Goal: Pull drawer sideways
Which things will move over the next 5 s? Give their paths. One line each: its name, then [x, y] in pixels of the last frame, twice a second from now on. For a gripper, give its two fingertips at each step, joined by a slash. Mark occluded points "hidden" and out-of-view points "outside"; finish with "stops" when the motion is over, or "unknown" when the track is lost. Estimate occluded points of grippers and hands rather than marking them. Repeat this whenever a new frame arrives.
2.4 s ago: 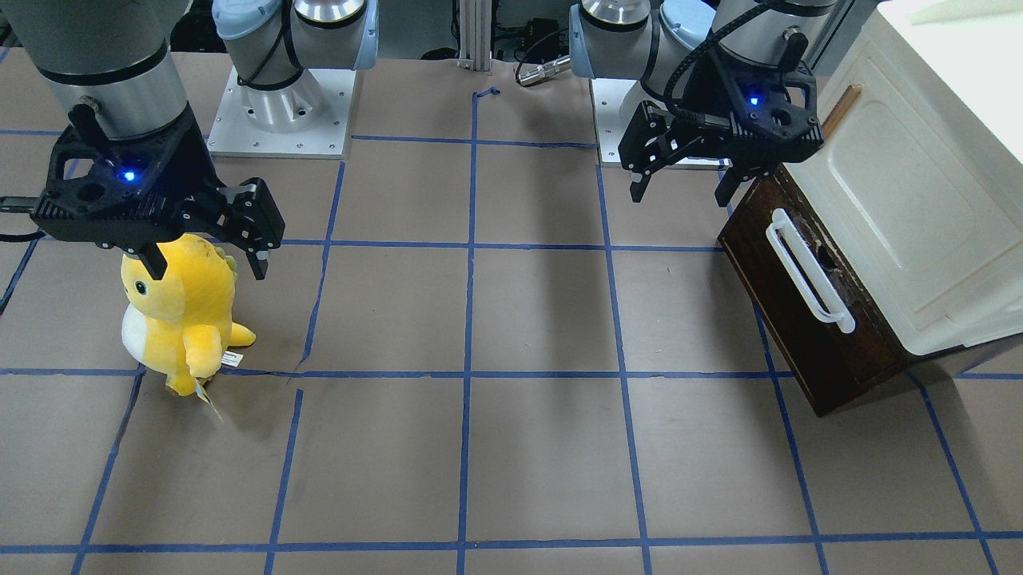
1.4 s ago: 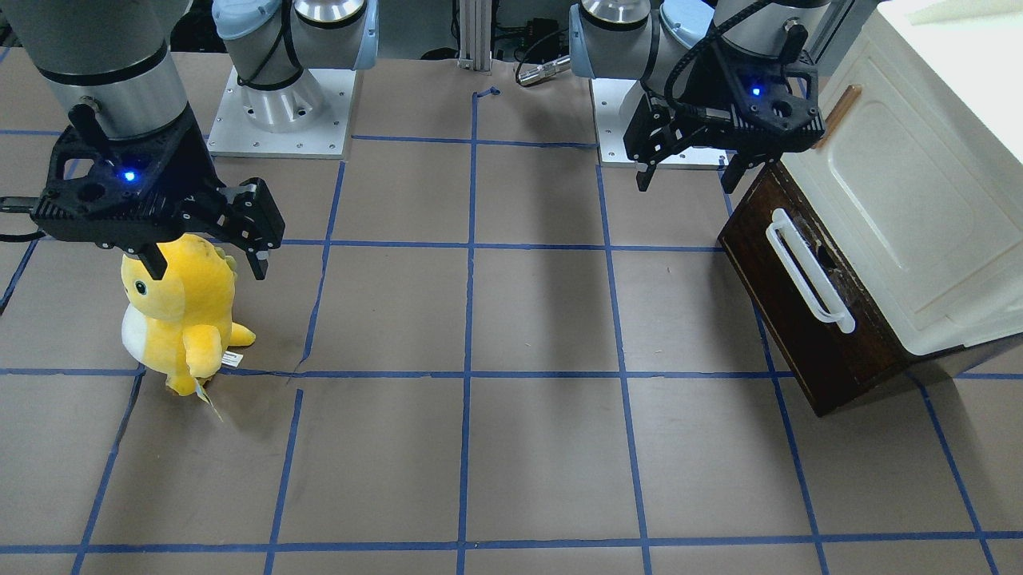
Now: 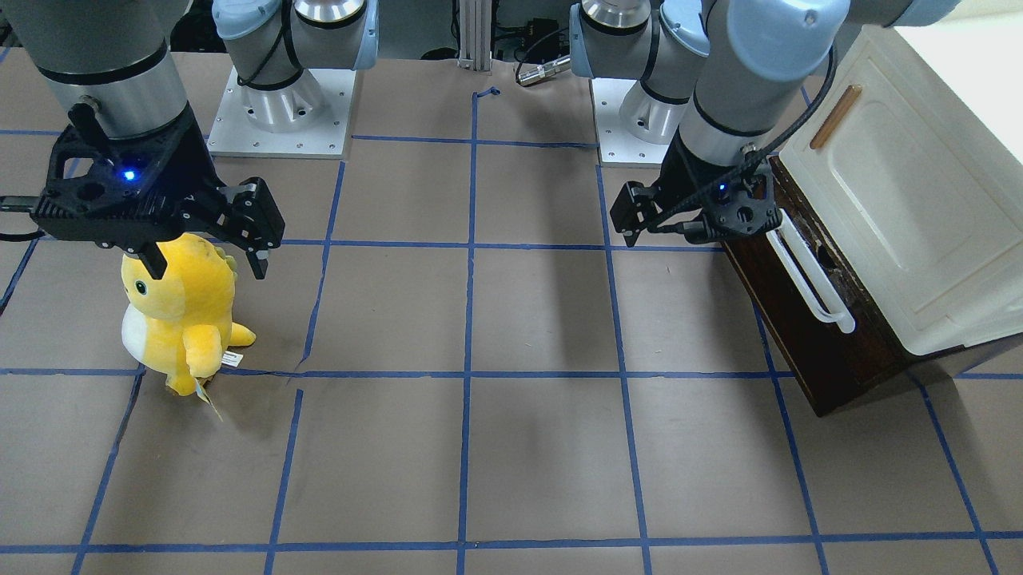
robot's left gripper: [699, 227]/[633, 239] [725, 245]/[663, 265] [763, 234]/[705, 260] [799, 229]/[744, 253] [833, 237]/[779, 256] [835, 252]/[782, 267] [822, 266]/[773, 282] [819, 267]/[783, 276] [811, 268]/[797, 272] [809, 271]/[795, 275] [796, 273]/[783, 276]

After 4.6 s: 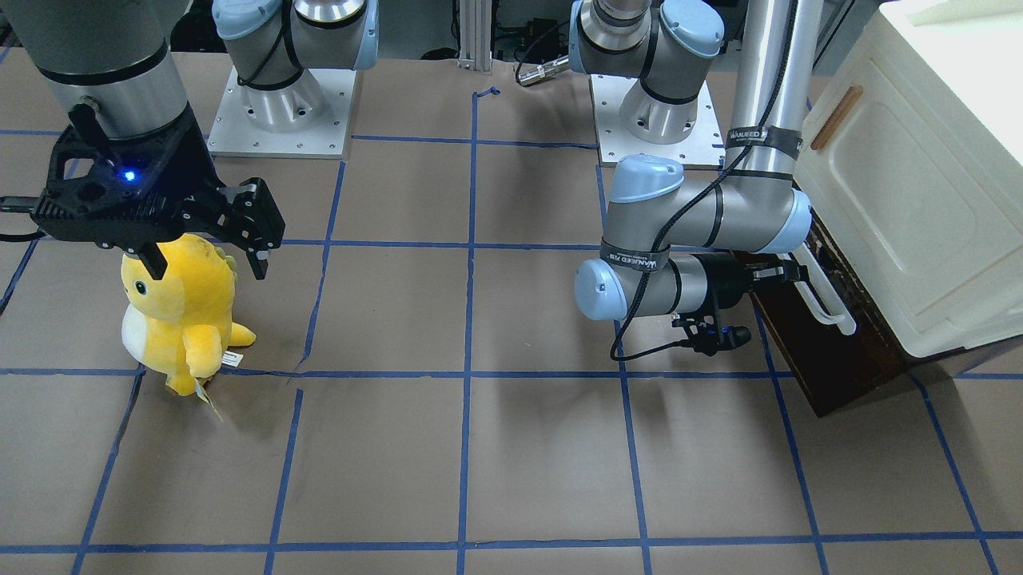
dark brown drawer with white handle: [884, 268] [874, 271] [862, 273] [850, 274] [838, 276] [829, 278] [821, 279] [814, 280] [807, 283] [800, 285] [799, 286]
robot's left gripper: [807, 272]/[793, 275] [794, 274]/[781, 277] [785, 275]/[772, 278] [770, 276]/[757, 279] [756, 278]/[744, 280] [745, 279]/[734, 281] [740, 281]/[729, 283] [734, 283]/[723, 285] [723, 284]/[712, 286] [725, 278]/[706, 282] [735, 244]/[679, 264]

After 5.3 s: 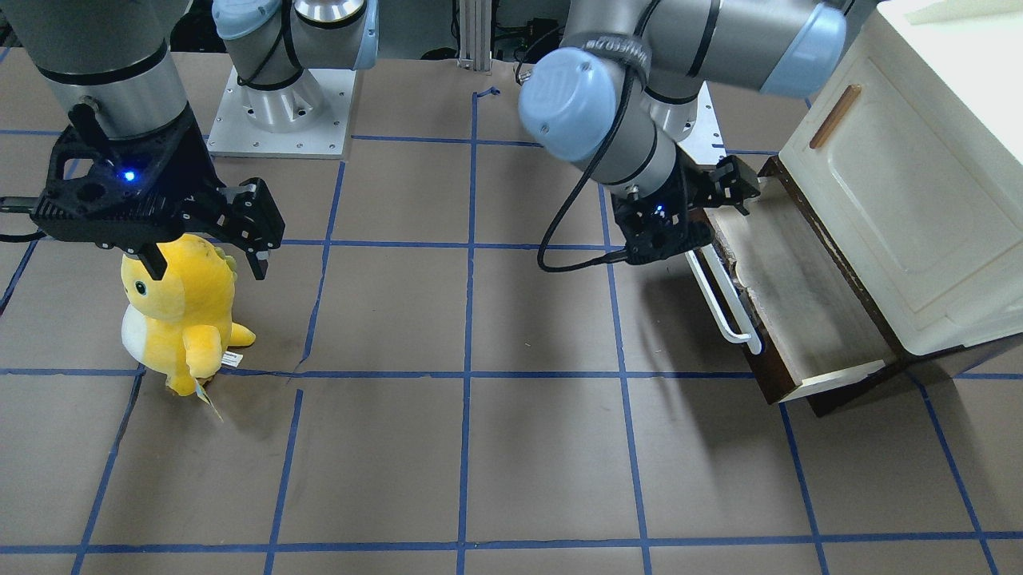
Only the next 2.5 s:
robot's left gripper: [744, 209]/[676, 232] [770, 150]/[694, 170] [762, 175]/[689, 189] [718, 212]/[645, 219] [701, 203]/[624, 202] [726, 203]/[648, 204]

